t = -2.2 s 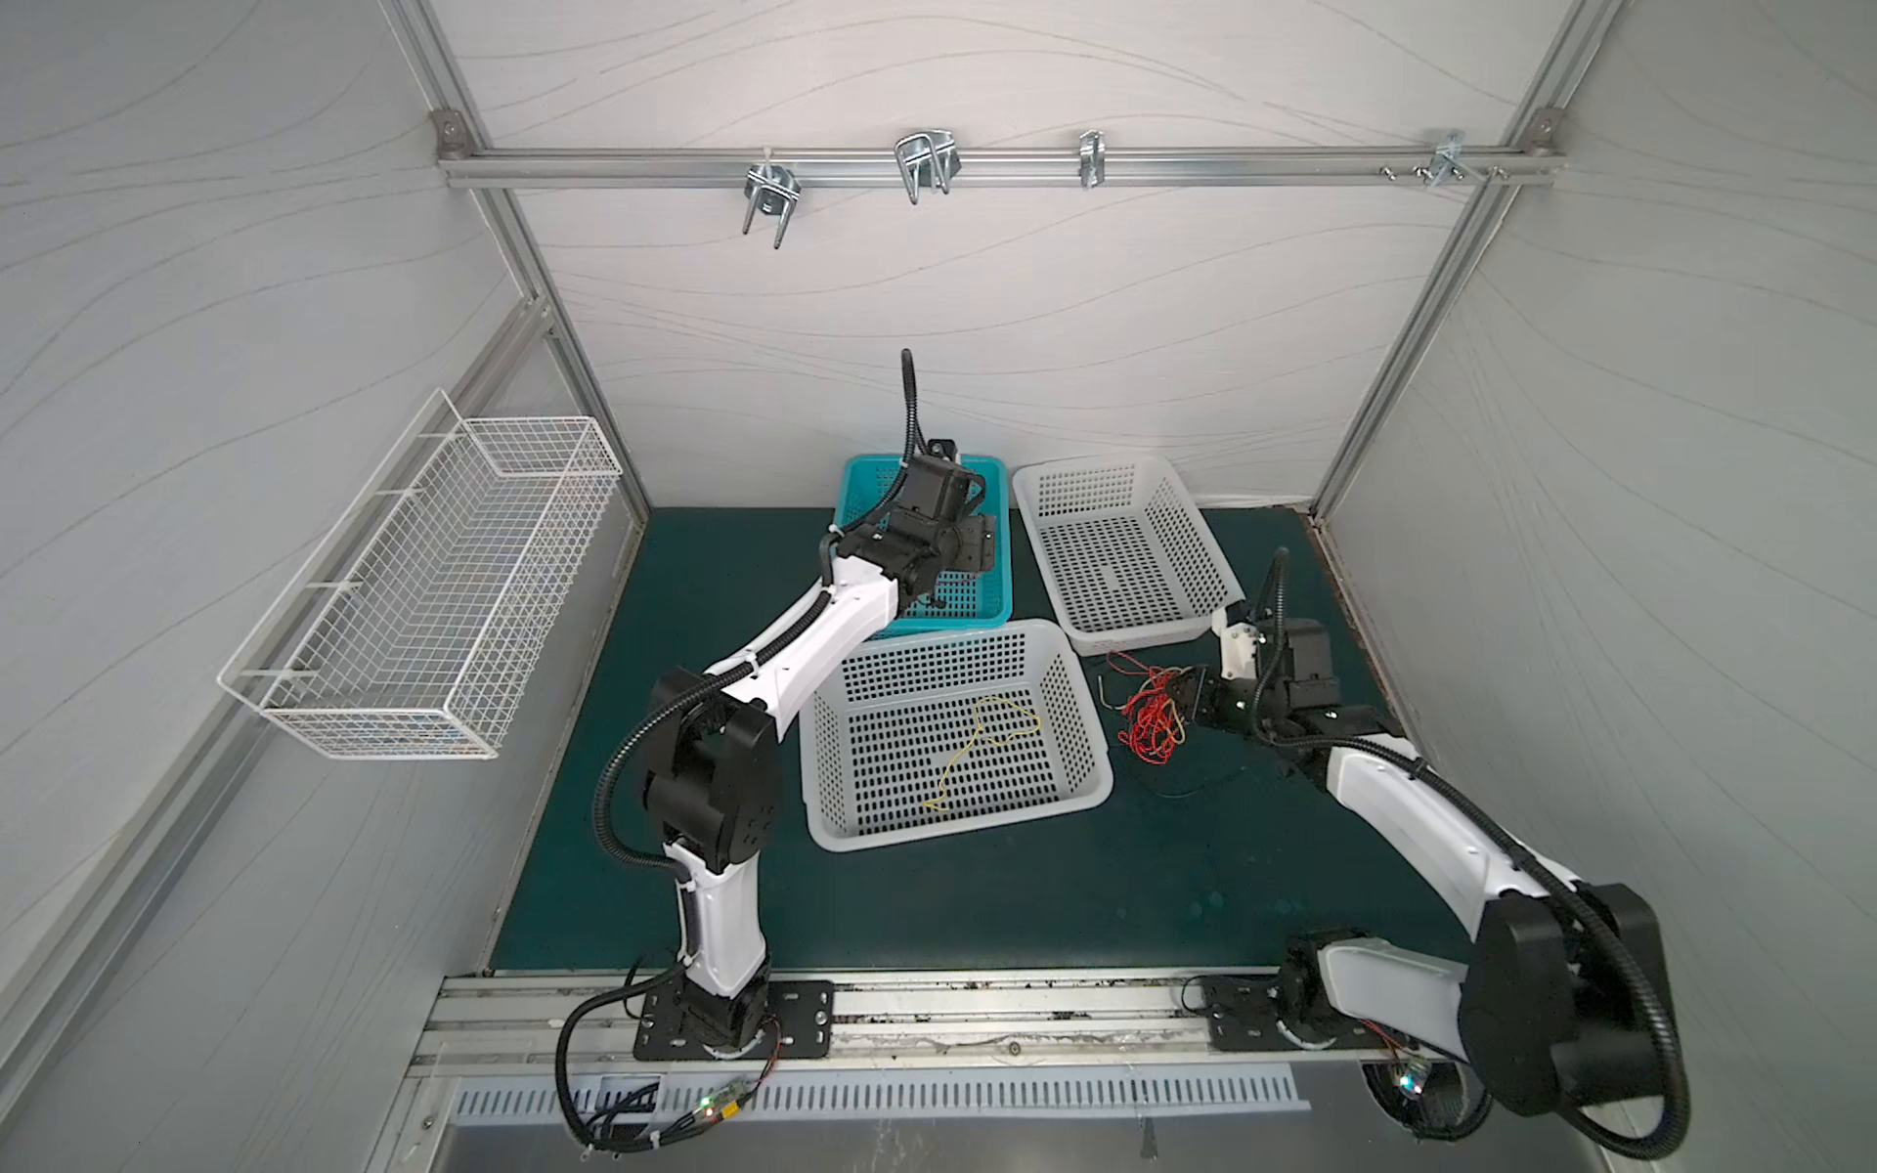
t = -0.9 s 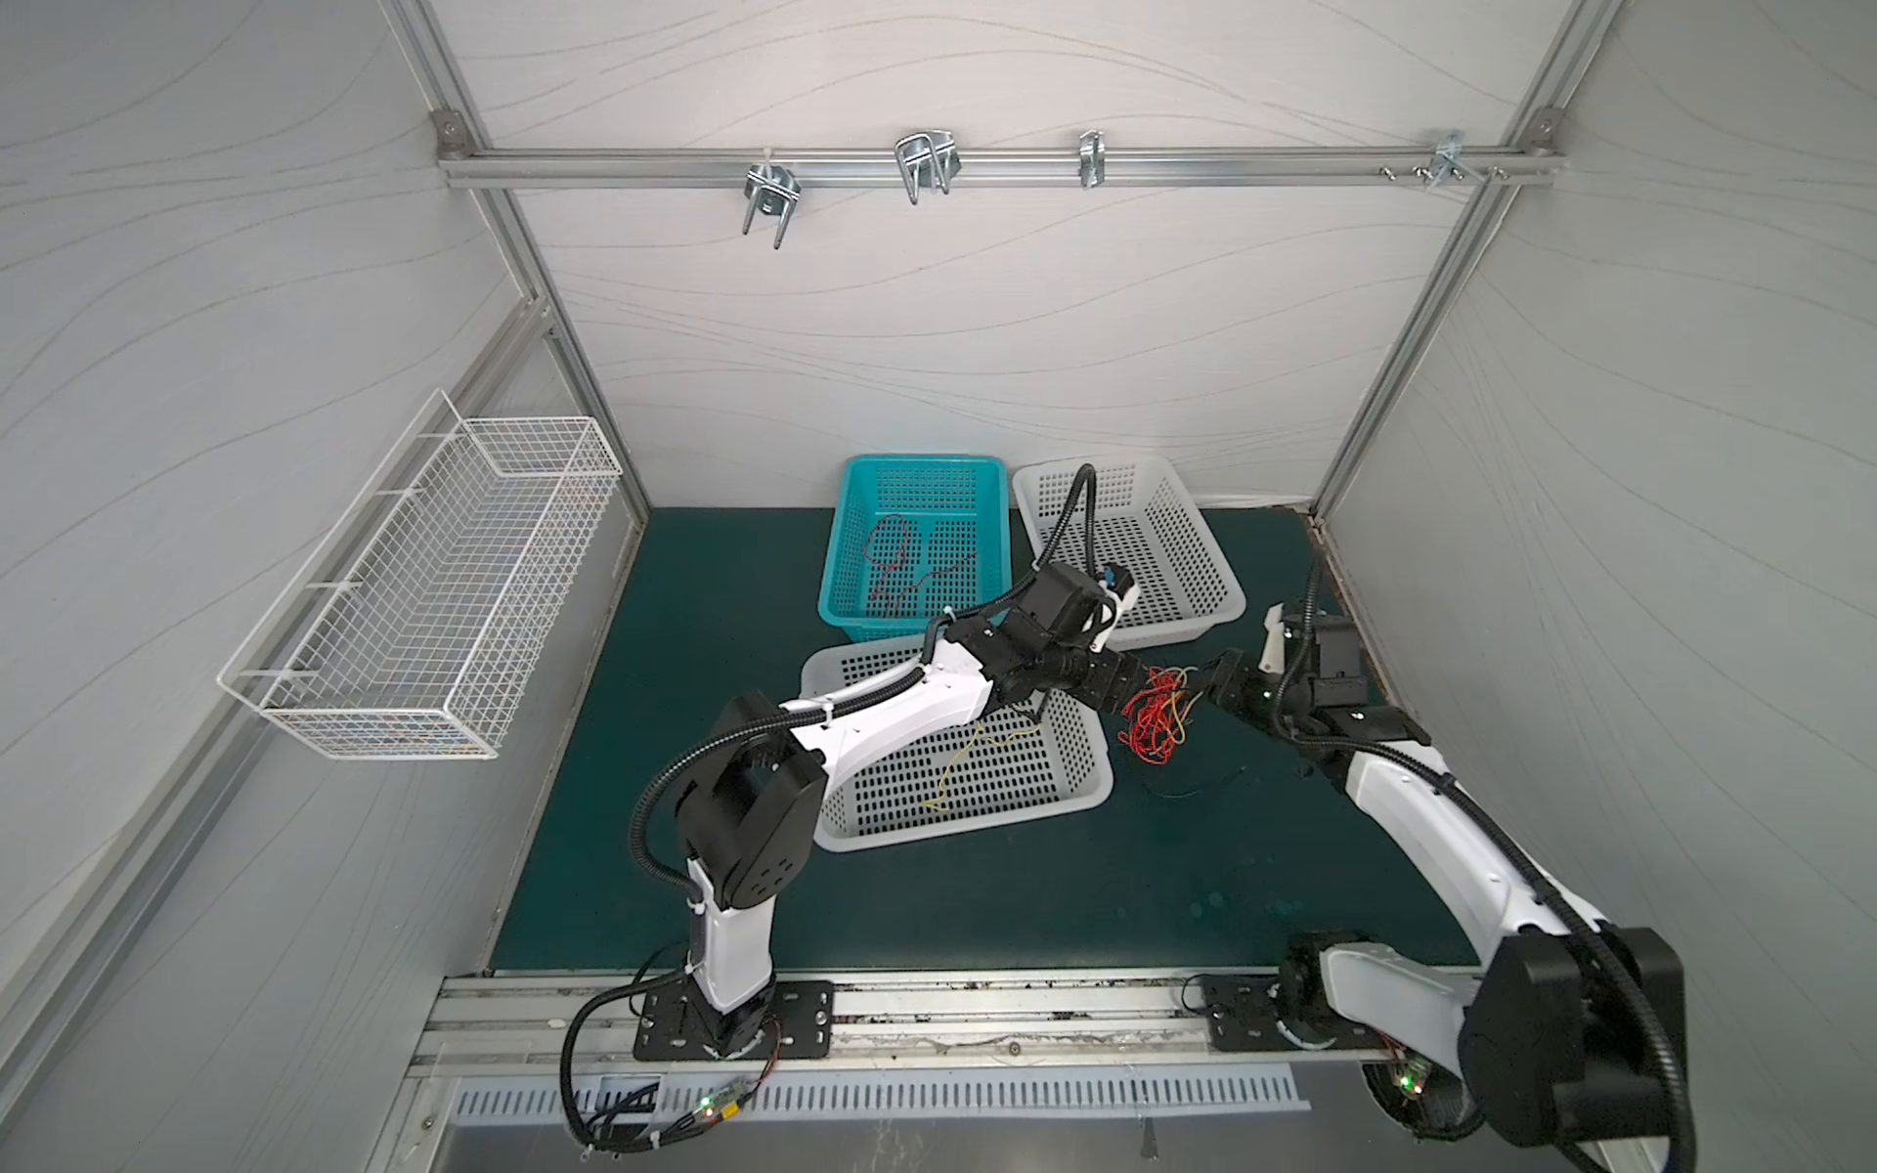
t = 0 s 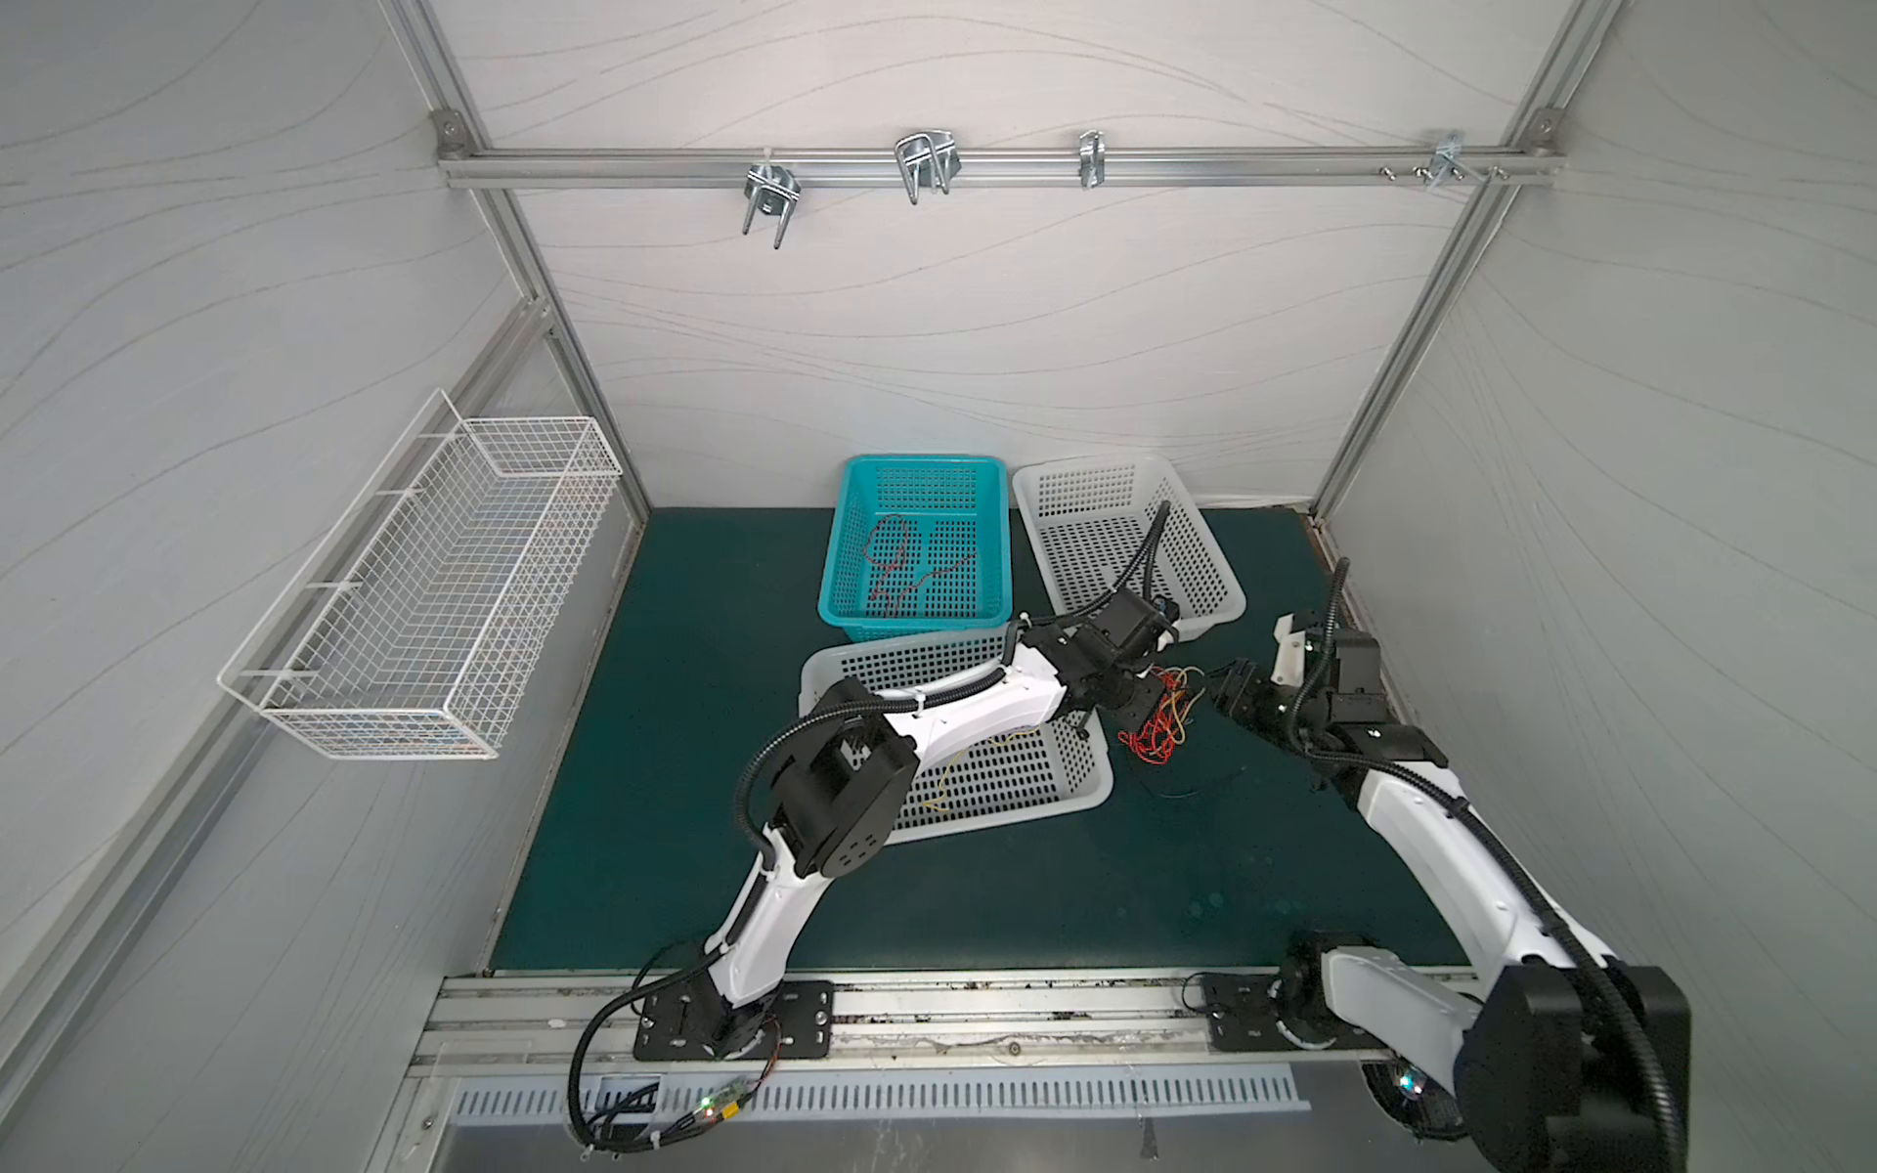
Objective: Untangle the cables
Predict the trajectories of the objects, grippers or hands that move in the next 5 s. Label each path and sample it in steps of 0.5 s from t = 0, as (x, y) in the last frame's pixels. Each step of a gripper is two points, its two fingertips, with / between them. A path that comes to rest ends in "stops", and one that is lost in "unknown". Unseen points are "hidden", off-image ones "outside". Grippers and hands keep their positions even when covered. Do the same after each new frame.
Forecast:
red cable: (1155, 707) (1161, 707) (1167, 716) (1172, 723) (1185, 710) (1199, 686) (1184, 647) (1149, 627) stops
red cable bundle: (1153, 721) (1155, 724) (1158, 742) (1171, 759) (1182, 762) (1197, 762) (1185, 721) (1146, 687) (1157, 701) stops
left gripper: (1150, 716)/(1167, 701) (1161, 710)/(1167, 704) (1167, 680)/(1173, 674) (1172, 666)/(1178, 660) (1176, 635)/(1181, 629) (1171, 621)/(1177, 615) (1152, 599)/(1158, 593) (1142, 592)/(1148, 586) (1141, 599)/(1147, 594) (1136, 610)/(1141, 604) (1133, 627)/(1139, 621)
right gripper: (1205, 698)/(1214, 674) (1197, 704)/(1205, 680) (1185, 710)/(1194, 686) (1170, 712)/(1177, 696) (1191, 720)/(1194, 710) (1211, 721)/(1214, 713) (1223, 705)/(1229, 690) (1204, 690)/(1215, 665) (1171, 683)/(1179, 662) (1160, 676)/(1164, 661) (1158, 663)/(1161, 652)

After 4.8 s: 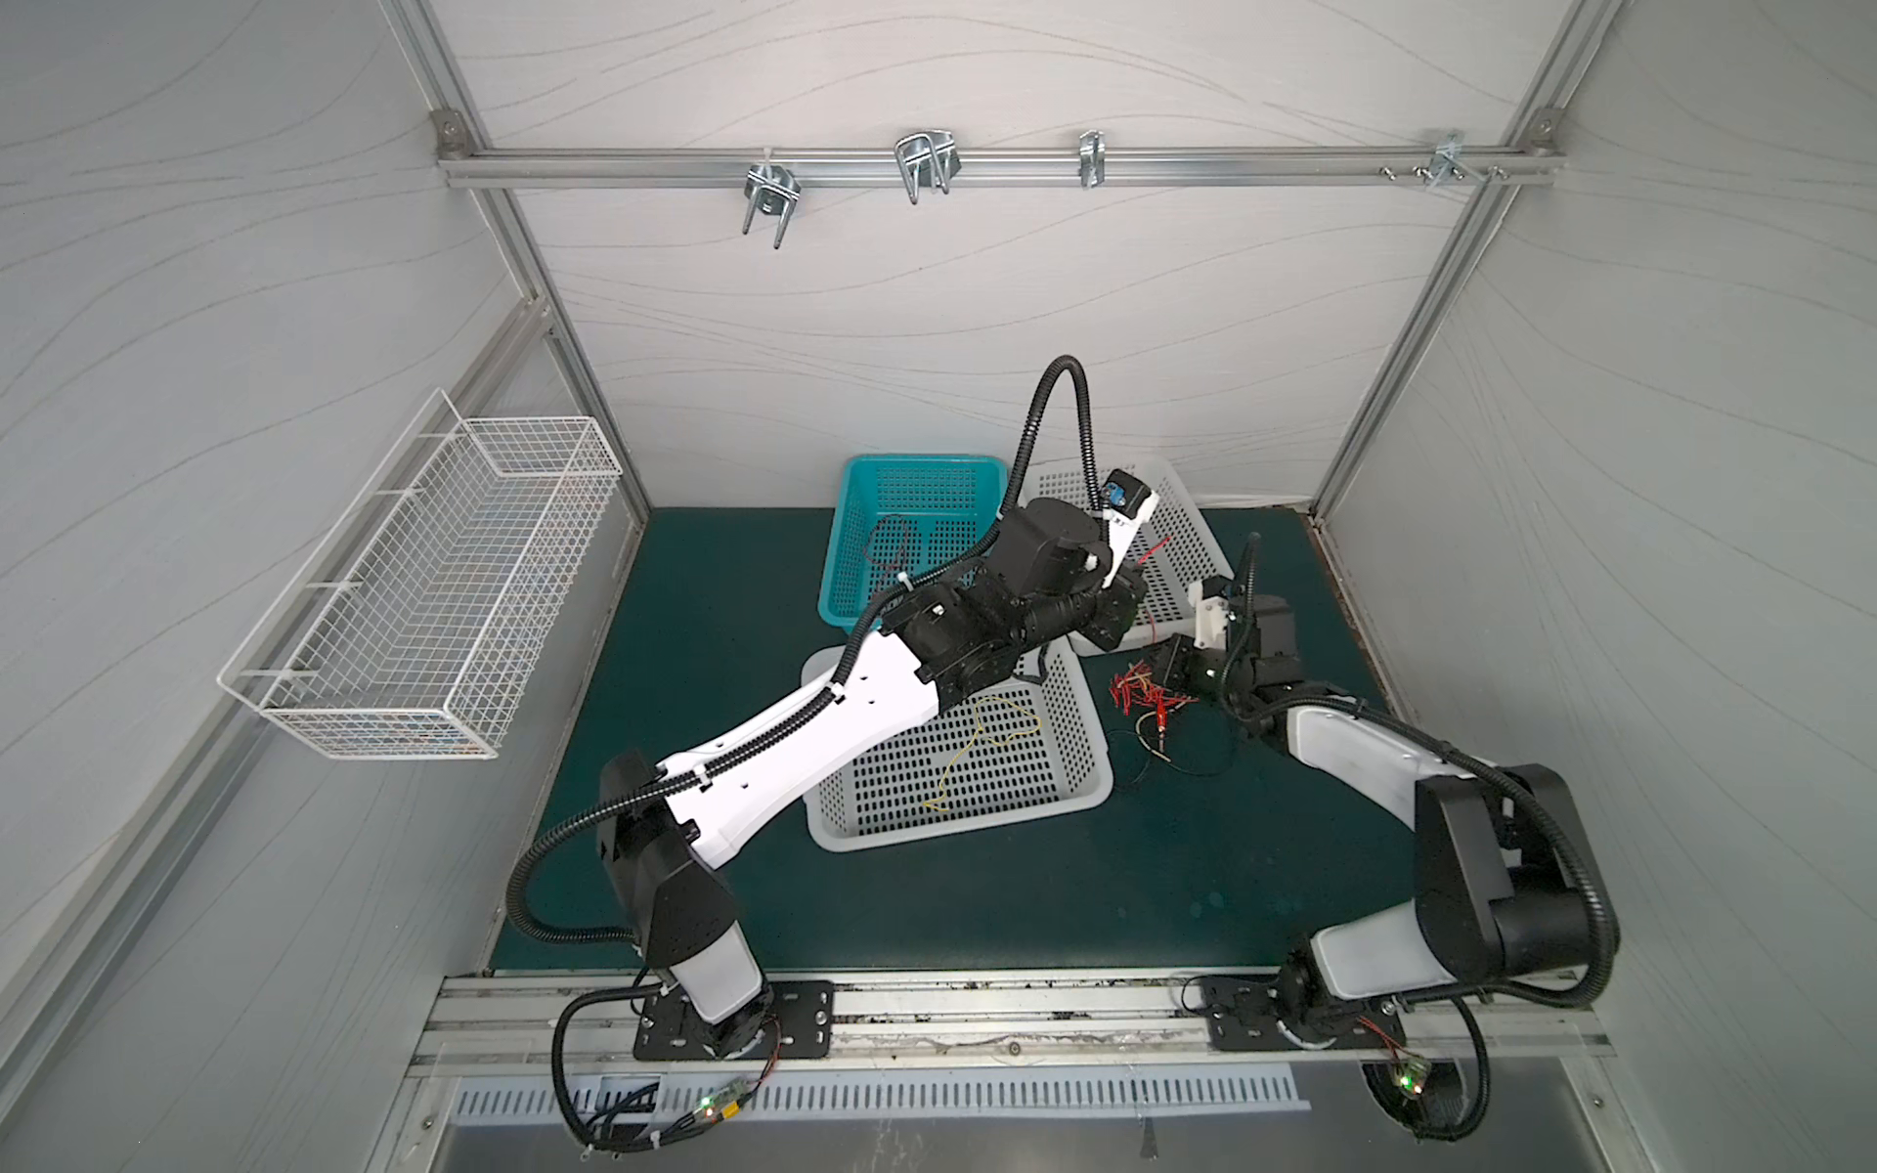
red cable: (1144, 630) (1149, 642) (1155, 652) (1160, 650) (1161, 648) (1148, 643) (1130, 619) (1068, 540) (984, 483) (953, 526) (934, 554)
red cable bundle: (1150, 701) (1168, 711) (1182, 720) (1178, 728) stops
left gripper: (1132, 616)/(1138, 610) (1134, 644)/(1140, 638) (1137, 669)/(1144, 662) (1144, 678)/(1153, 669) (1150, 680)/(1157, 673) (1143, 661)/(1149, 655) (1140, 625)/(1146, 619) (1111, 562)/(1117, 556) (1025, 496)/(1033, 493) (993, 538)/(1002, 537) (974, 570)/(992, 570)
right gripper: (1153, 672)/(1155, 660) (1166, 650)/(1169, 640) (1178, 635)/(1181, 627) (1185, 641)/(1188, 632) (1188, 642)/(1191, 633) (1184, 654)/(1191, 640) (1182, 677)/(1191, 656) (1180, 691)/(1189, 667) (1175, 692)/(1184, 669) stops

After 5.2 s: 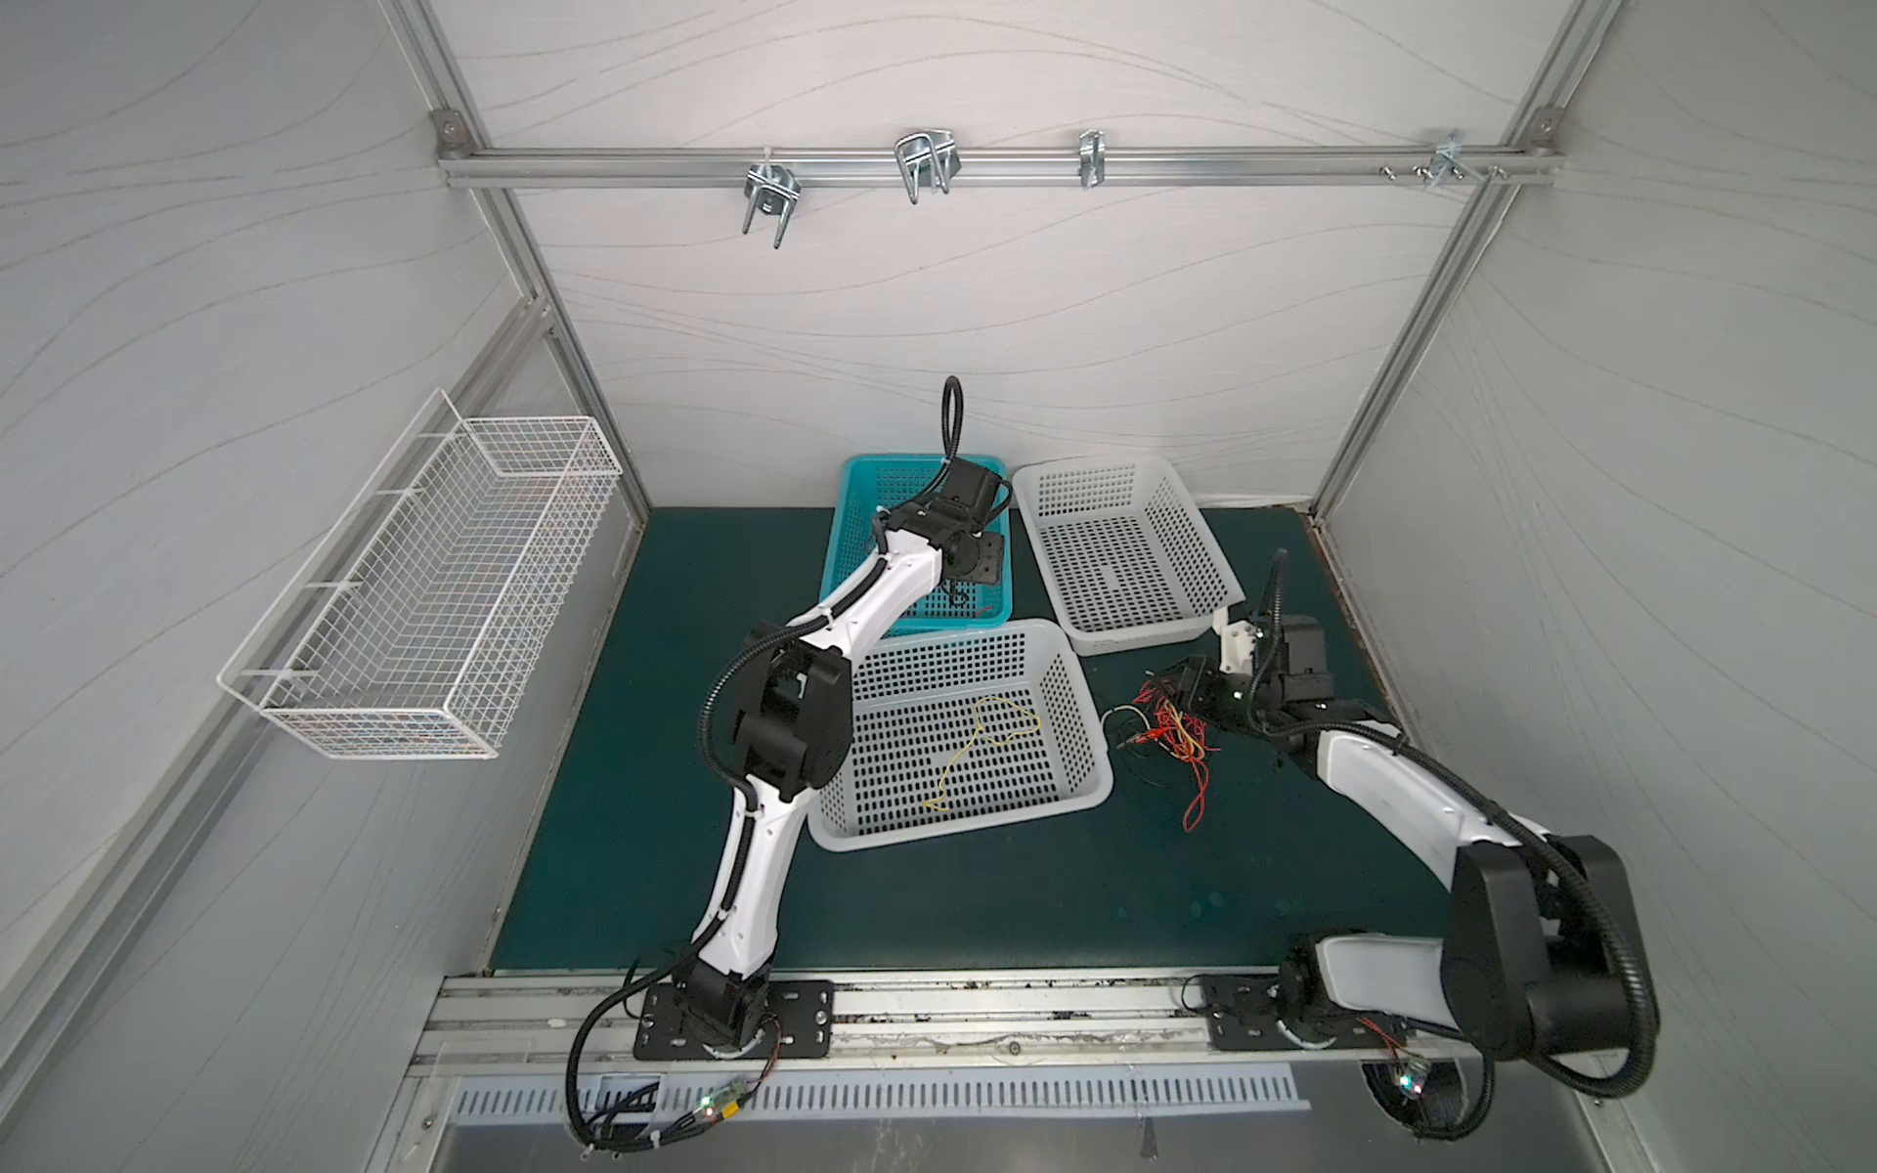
yellow cable: (1161, 721) (1161, 721) (1161, 721) (1158, 724) (1158, 727) (1155, 733) (1168, 704) (1168, 689) (1167, 679) stops
left gripper: (965, 575)/(988, 575) (971, 581)/(997, 581) (1085, 654)/(1106, 639) (1100, 660)/(1120, 642) (1103, 660)/(1123, 642) (1106, 663)/(1126, 645) (1130, 682)/(1148, 662) (1161, 689)/(1176, 668) (1181, 687)/(1191, 671) stops
right gripper: (1164, 695)/(1173, 672) (1179, 701)/(1188, 677) (1182, 716)/(1191, 692) (1173, 730)/(1179, 707) (1167, 721)/(1173, 701) (1155, 716)/(1158, 707) (1182, 659)/(1185, 651) (1188, 646)/(1191, 637) (1191, 639)/(1194, 630) (1192, 644)/(1199, 630) (1195, 669)/(1207, 646)

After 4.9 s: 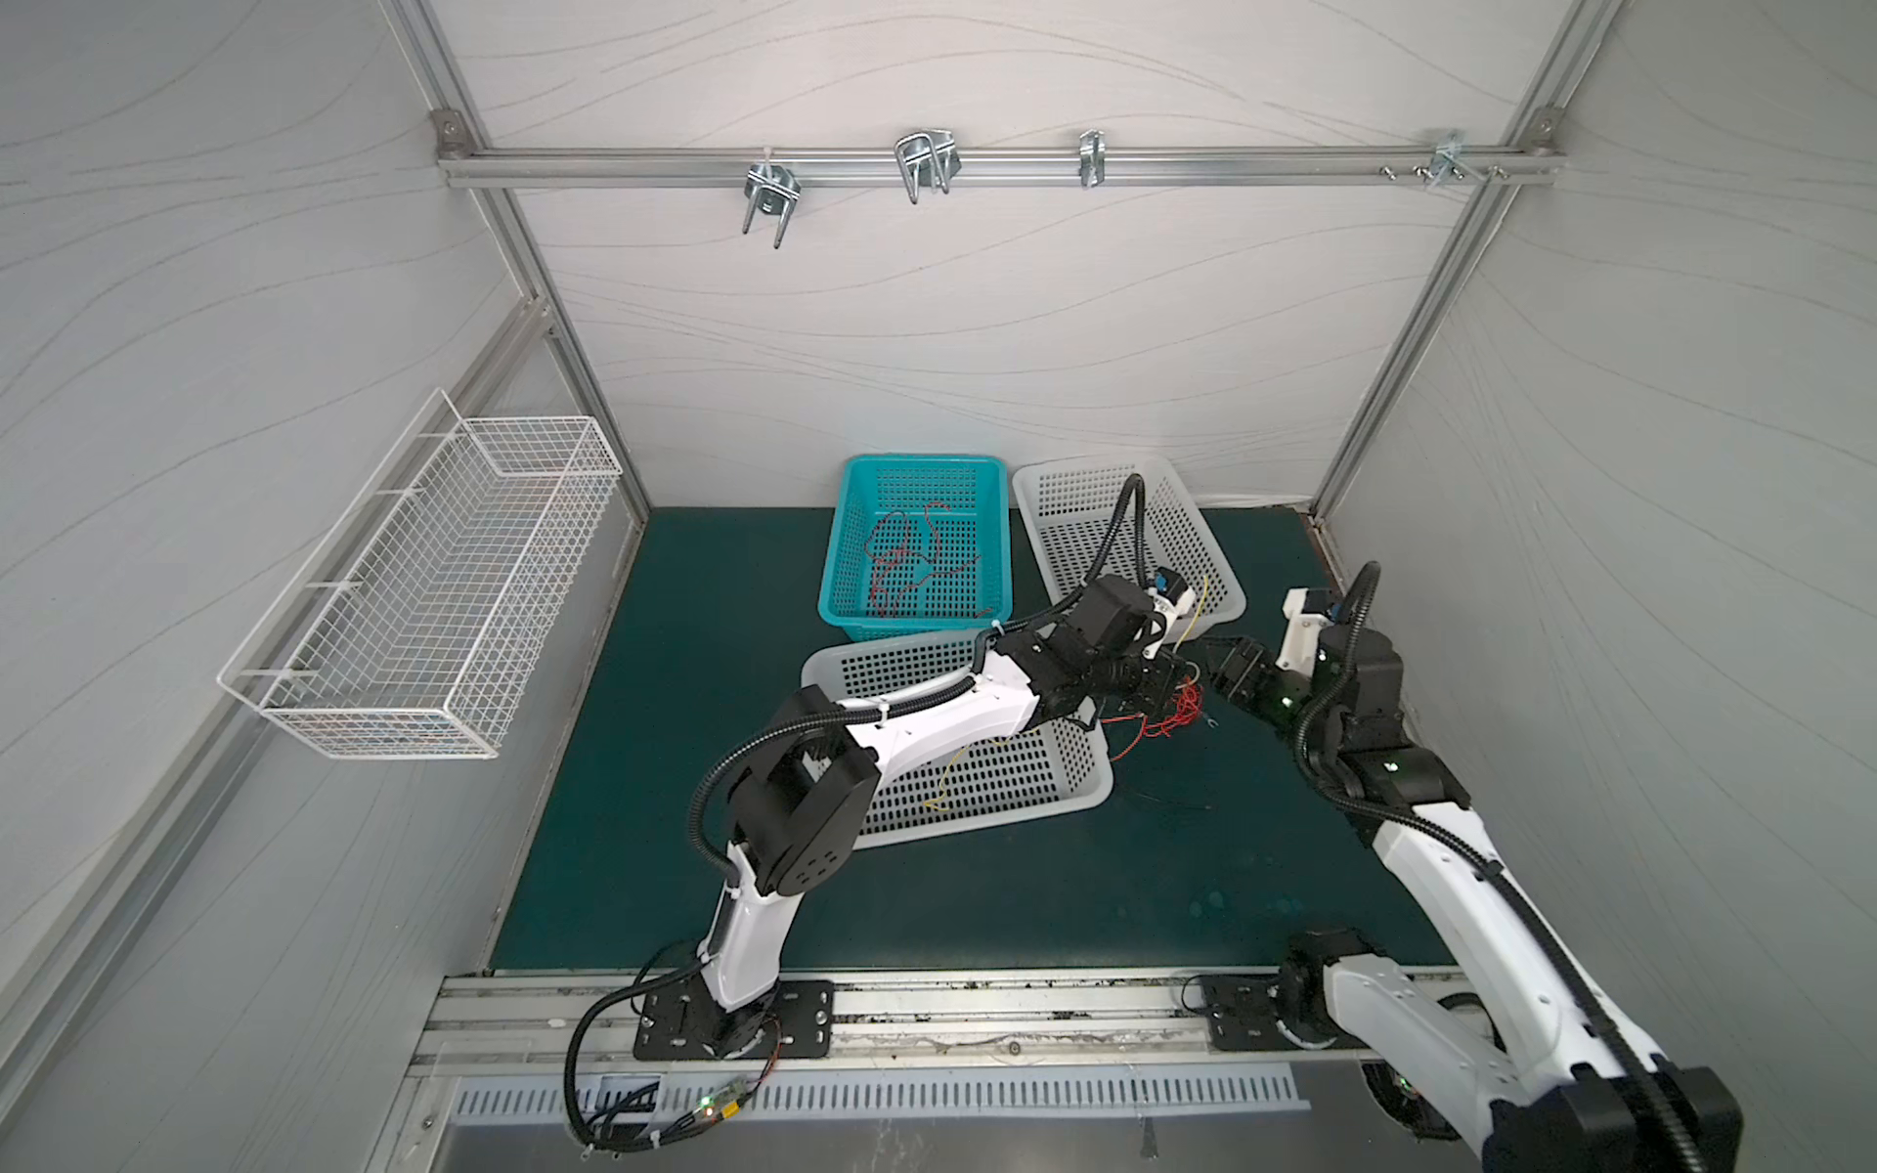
red cable bundle: (1167, 713) (1161, 713) (1151, 717) (1147, 711) (1167, 671) (1152, 675) (1131, 685) (1123, 697) (1123, 711) (1125, 723) (1135, 733)
yellow cable: (1173, 666) (1169, 664) (1163, 663) (1161, 650) (1179, 602) (1175, 605) (1167, 617) (1168, 629) (1174, 641) (1182, 653) (1197, 663)
black cable: (1176, 713) (1172, 717) (1168, 723) (1165, 724) (1172, 732) (1181, 738) (1190, 743) (1197, 746) (1201, 747) stops
left gripper: (1185, 677)/(1191, 672) (1179, 675)/(1184, 669) (1176, 674)/(1182, 669) (1171, 662)/(1177, 656) (1165, 619)/(1171, 613) (1160, 618)/(1166, 613) (1155, 625)/(1161, 619) (1157, 635)/(1163, 629) (1164, 647)/(1170, 641) (1174, 658)/(1180, 652) (1194, 666)/(1200, 660)
right gripper: (1197, 663)/(1208, 639) (1190, 696)/(1202, 673) (1171, 705)/(1183, 684) (1180, 706)/(1187, 693) (1205, 712)/(1211, 703) (1224, 708)/(1230, 699) (1242, 703)/(1248, 694) (1241, 695)/(1249, 683) (1228, 685)/(1238, 667) (1214, 679)/(1225, 656) (1197, 686)/(1205, 666)

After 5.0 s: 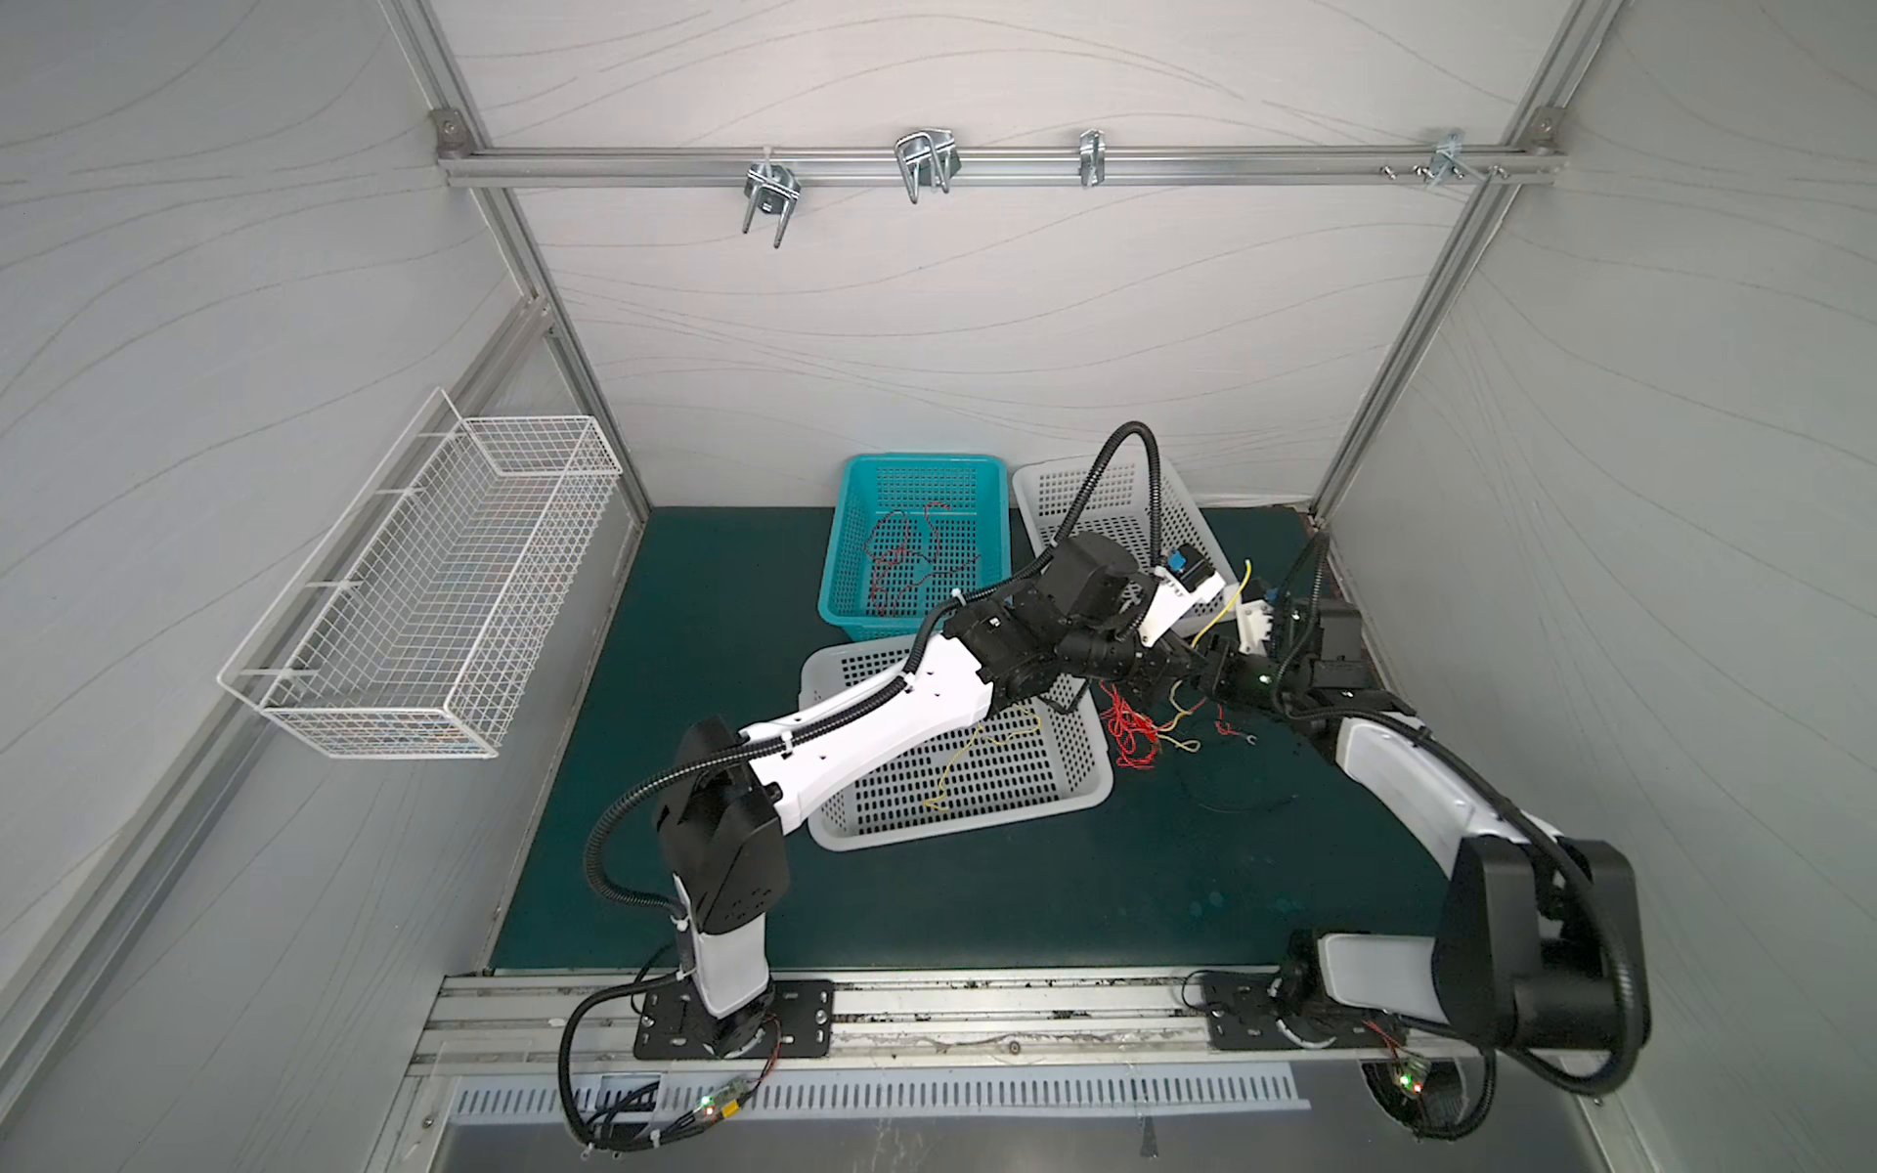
red cable bundle: (1135, 733) (1132, 742) (1135, 751) (1131, 734) (1133, 729) (1128, 726) (1124, 727) (1170, 739) (1198, 748) (1207, 756) (1208, 760)
yellow cable: (1197, 663) (1194, 669) (1194, 669) (1185, 658) (1186, 646) (1172, 640) (1167, 642) (1167, 633) (1116, 613) (1021, 546) (979, 524)
black cable: (1211, 757) (1211, 760) (1214, 762) (1214, 765) (1216, 767) (1215, 766) (1207, 765) (1210, 777) (1229, 784) (1252, 788) (1261, 789)
left gripper: (1194, 666)/(1200, 660) (1194, 672)/(1200, 666) (1194, 672)/(1200, 666) (1185, 661)/(1191, 655) (1188, 635)/(1194, 629) (1175, 622)/(1181, 616) (1173, 622)/(1178, 616) (1164, 605)/(1170, 599) (1085, 572)/(1091, 564) (1001, 543)/(1007, 536) (971, 549)/(977, 543)
right gripper: (1197, 686)/(1205, 666) (1176, 698)/(1182, 677) (1170, 701)/(1176, 683) (1179, 690)/(1184, 673) (1184, 688)/(1190, 671) (1164, 689)/(1170, 672) (1154, 689)/(1157, 679) (1183, 699)/(1186, 690) (1210, 711)/(1213, 702) stops

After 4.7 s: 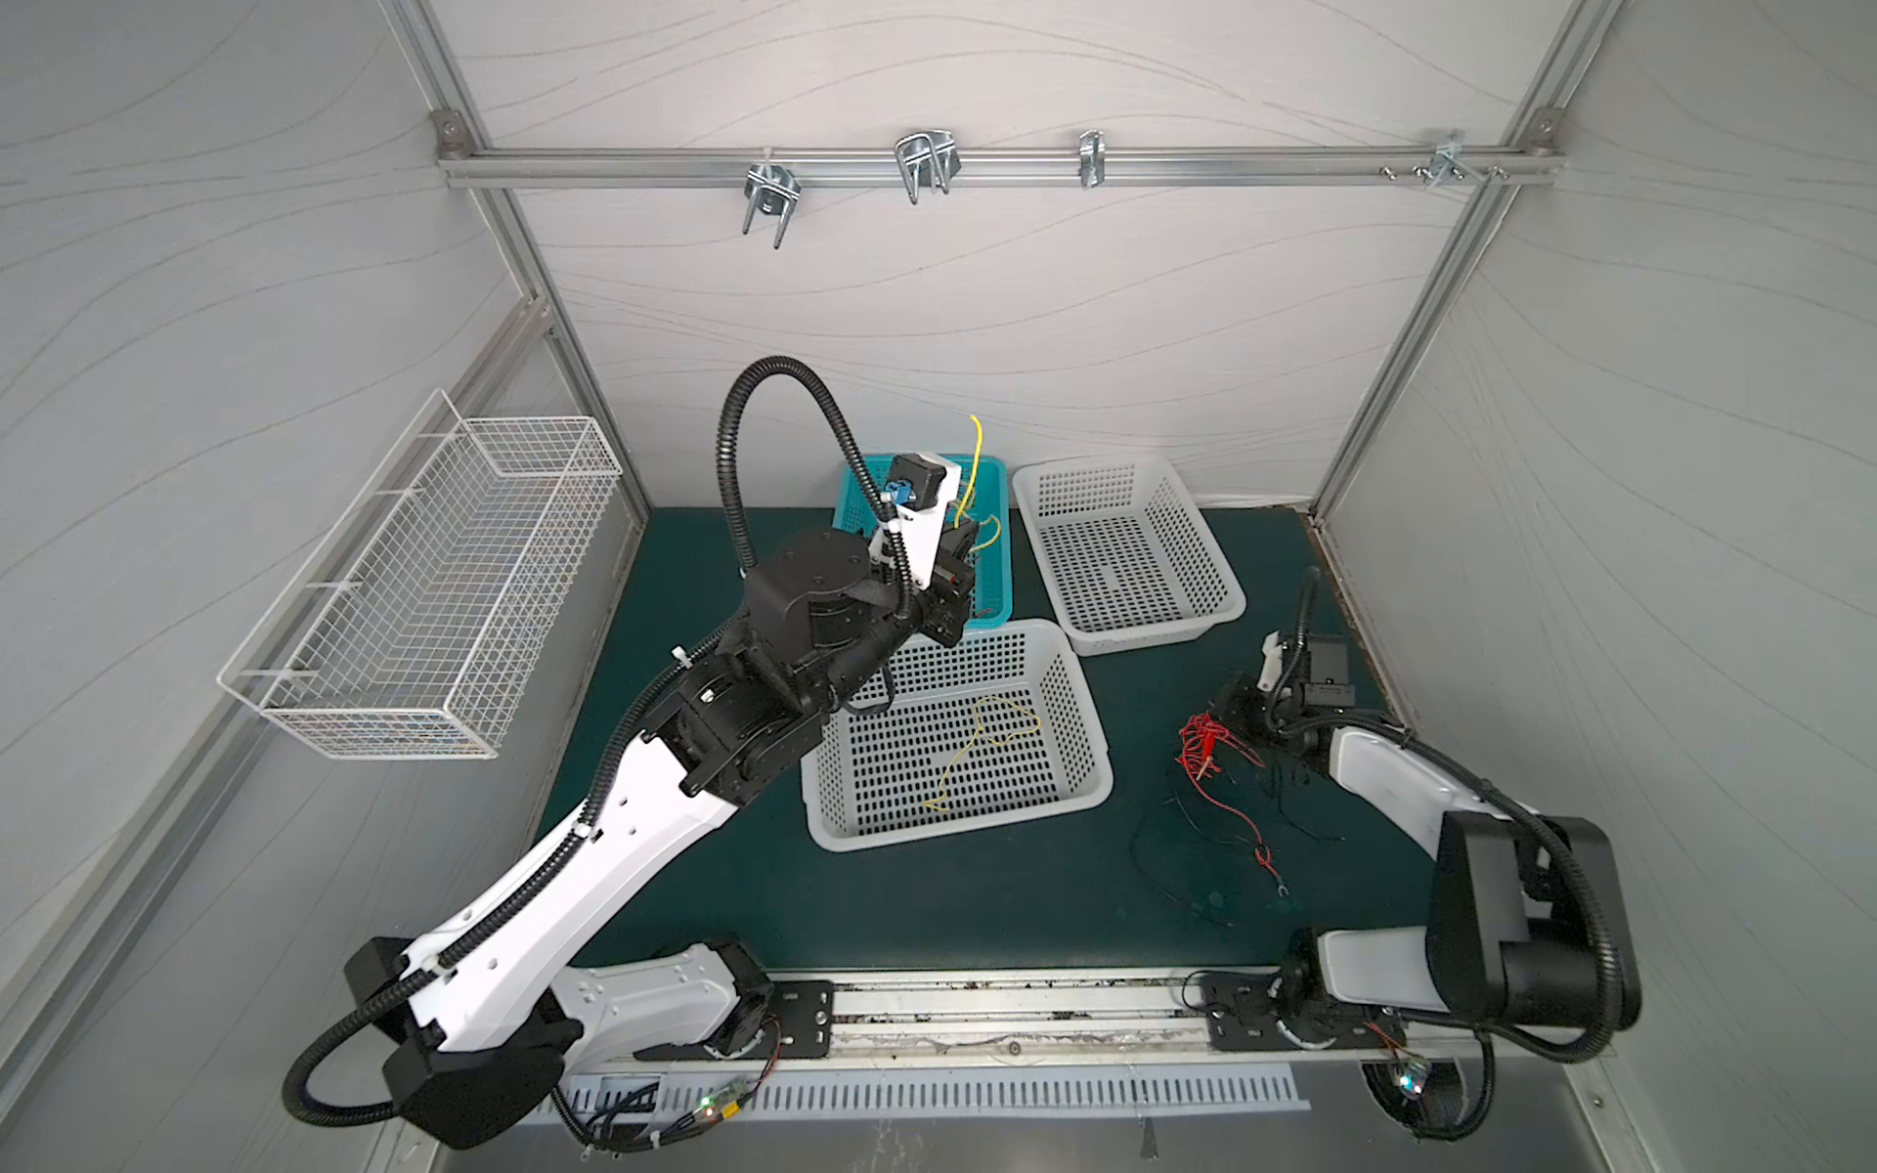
yellow cable: (974, 507) (980, 537) (967, 572) (977, 602) (981, 639) (981, 676) (982, 710) (979, 719) (977, 725) stops
left gripper: (971, 534)/(977, 528) (969, 559)/(975, 553) (953, 597)/(958, 591) (955, 651)/(961, 645) (963, 694)/(968, 688) (965, 727)/(972, 722) (965, 760)/(975, 753) (966, 763)/(990, 749) (983, 731)/(1007, 716) (997, 698)/(1021, 686) (995, 661)/(1018, 652)
right gripper: (1220, 716)/(1223, 707) (1220, 716)/(1223, 707) (1220, 716)/(1223, 707) (1222, 716)/(1225, 707) (1223, 716)/(1226, 707) (1221, 716)/(1225, 704) (1216, 714)/(1223, 699) (1209, 692)/(1217, 668) stops

